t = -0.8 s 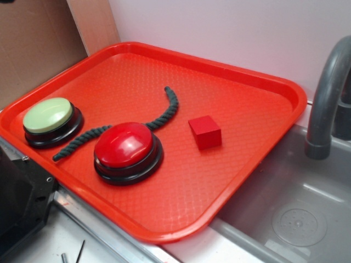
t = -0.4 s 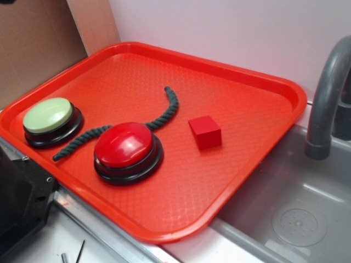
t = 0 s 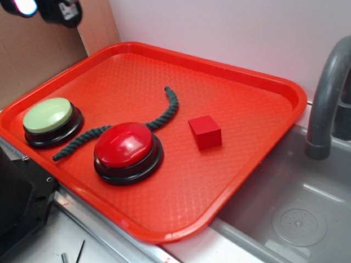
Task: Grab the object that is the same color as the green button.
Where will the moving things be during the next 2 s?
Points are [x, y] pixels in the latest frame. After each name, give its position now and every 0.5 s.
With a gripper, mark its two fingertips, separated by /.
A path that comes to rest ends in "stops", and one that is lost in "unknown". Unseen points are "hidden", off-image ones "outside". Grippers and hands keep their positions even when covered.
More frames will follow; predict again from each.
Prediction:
robot's right gripper: [38, 15]/[72, 22] [111, 53]/[156, 55] [153, 91]/[195, 92] [165, 110]/[205, 107] [173, 109]/[198, 107]

